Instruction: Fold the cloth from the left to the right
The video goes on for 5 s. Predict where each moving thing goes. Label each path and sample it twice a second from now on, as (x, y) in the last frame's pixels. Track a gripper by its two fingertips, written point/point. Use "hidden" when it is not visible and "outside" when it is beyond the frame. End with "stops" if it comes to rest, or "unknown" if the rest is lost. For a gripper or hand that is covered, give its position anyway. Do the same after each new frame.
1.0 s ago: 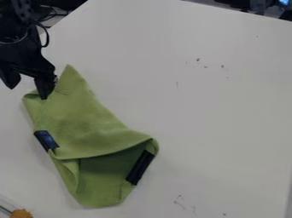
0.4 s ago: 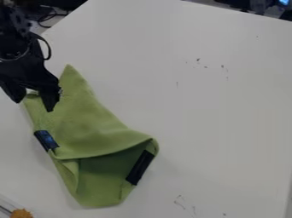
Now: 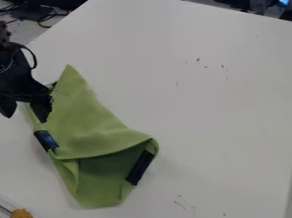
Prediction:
green cloth: (87, 140) (87, 140) (87, 140) (87, 140) (86, 140) (85, 140) (82, 144) (84, 150) (106, 153) (133, 153) (148, 151)
black robot gripper: (9, 118)/(43, 122) (9, 136)/(45, 141) (11, 144)/(47, 148) (17, 142)/(51, 145) (21, 140)/(53, 143) (26, 144)/(51, 147) (32, 144)/(42, 146) (40, 137)/(44, 137) (76, 120)/(80, 120) (127, 109)/(132, 111) (158, 114)/(168, 119)

